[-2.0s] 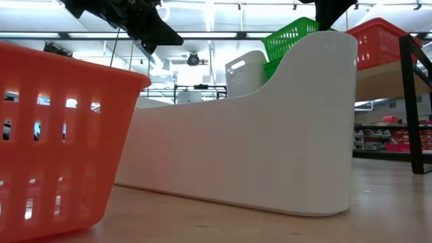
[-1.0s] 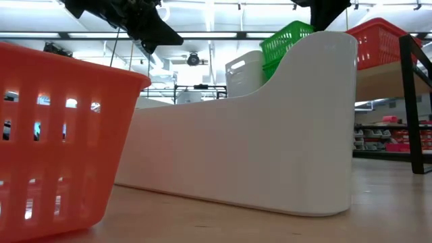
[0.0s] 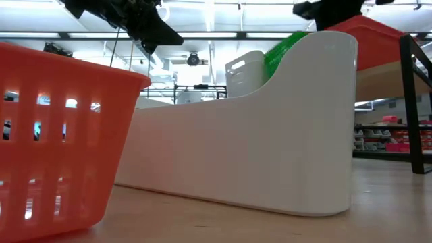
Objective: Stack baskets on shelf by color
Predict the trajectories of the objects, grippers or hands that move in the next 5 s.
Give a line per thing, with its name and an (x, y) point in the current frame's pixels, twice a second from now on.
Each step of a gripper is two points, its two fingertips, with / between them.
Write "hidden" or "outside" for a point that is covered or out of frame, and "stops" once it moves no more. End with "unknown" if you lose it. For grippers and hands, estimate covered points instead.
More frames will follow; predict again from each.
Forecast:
green plastic basket: (300, 56) (301, 52) (302, 63) stops
red plastic basket: (360, 48) (363, 44) (372, 47) (370, 48) (368, 50) (369, 50) (369, 49) (372, 45) stops
robot's left gripper: (183, 41)/(183, 41) (184, 41)/(183, 40) (184, 41)/(183, 40) (184, 41)/(183, 40) (184, 42)/(184, 41) (184, 42)/(184, 41) (184, 42)/(184, 41) (184, 42)/(184, 41) (185, 39)/(185, 39) (183, 39)/(183, 36) outside
robot's right gripper: (328, 49)/(322, 49) (329, 42)/(323, 42) (336, 51)/(324, 51) (329, 54)/(310, 52) (330, 35)/(312, 37) (360, 29)/(337, 33) (380, 42)/(353, 44) (397, 30)/(366, 35) (377, 33)/(351, 33) outside outside

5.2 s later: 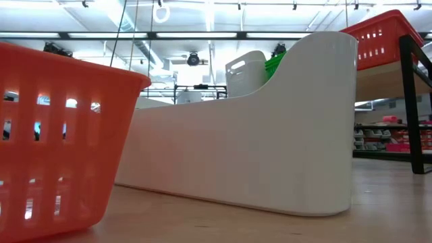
red plastic basket: (49, 139) (49, 139) (53, 140) (83, 100) (138, 0) (194, 0) (228, 0) (253, 0) (265, 0) (273, 0) (283, 0)

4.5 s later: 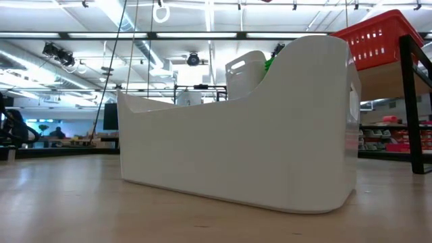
red plastic basket: (273, 0) (283, 0) (312, 0) (351, 5) (369, 13) (370, 14) (368, 11) (367, 24) (365, 37) stops
robot's right gripper: outside outside outside outside (413, 0)/(411, 1) (417, 12)/(416, 12) (413, 3)/(406, 4) (415, 25)/(400, 27) (409, 22)/(390, 24) (409, 15)/(391, 18) outside

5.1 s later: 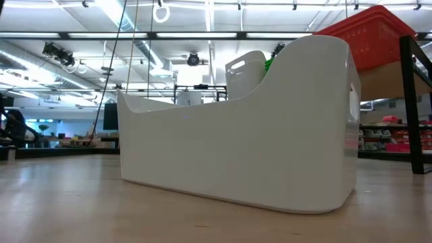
robot's left gripper: outside (313, 12)/(316, 7) (313, 26)/(314, 21) (316, 33)/(317, 30) (323, 46)/(324, 43) (329, 39)/(331, 36) (296, 48)/(297, 44) (197, 65)/(197, 59) (231, 42)/(233, 32) (300, 48)/(315, 32) (235, 74)/(221, 70)
robot's right gripper: outside outside/(421, 7) outside/(403, 0) outside outside/(356, 3) outside/(356, 3) outside/(356, 3) outside/(351, 1) outside/(339, 0) (343, 3)/(344, 5) (344, 3)/(344, 5)

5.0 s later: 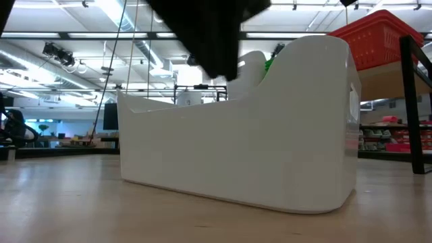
white plastic bin with handles: (240, 135) (240, 135) (240, 135) (241, 135) (236, 136) (218, 138) (216, 84) (219, 12) (233, 0) (246, 2) (259, 27)
robot's left gripper: (235, 74)/(221, 70) (175, 92)/(158, 94) (171, 91)/(149, 90) (186, 102)/(165, 102) (175, 140)/(157, 137) (133, 137)/(130, 137) (170, 98)/(170, 98) outside outside (228, 21)/(228, 21) (230, 39)/(230, 39)
robot's right gripper: (344, 3)/(344, 5) (347, 2)/(347, 6) outside outside outside outside outside outside outside outside outside

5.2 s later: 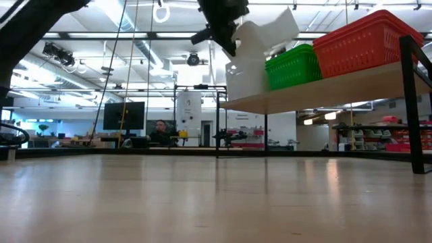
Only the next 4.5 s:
white plastic bin with handles: (264, 39) (265, 48) (265, 57) (266, 62) (266, 64) (266, 69) stops
robot's left gripper: (235, 52)/(235, 52) (238, 54)/(237, 55) (238, 53)/(233, 58) (238, 50)/(232, 56) (234, 51)/(230, 54) (232, 52)/(231, 52) (234, 35)/(232, 37) outside (255, 1)/(255, 1) (215, 9)/(216, 9)
robot's right gripper: outside outside outside outside outside outside outside outside (324, 2)/(325, 2) (307, 3)/(311, 1)

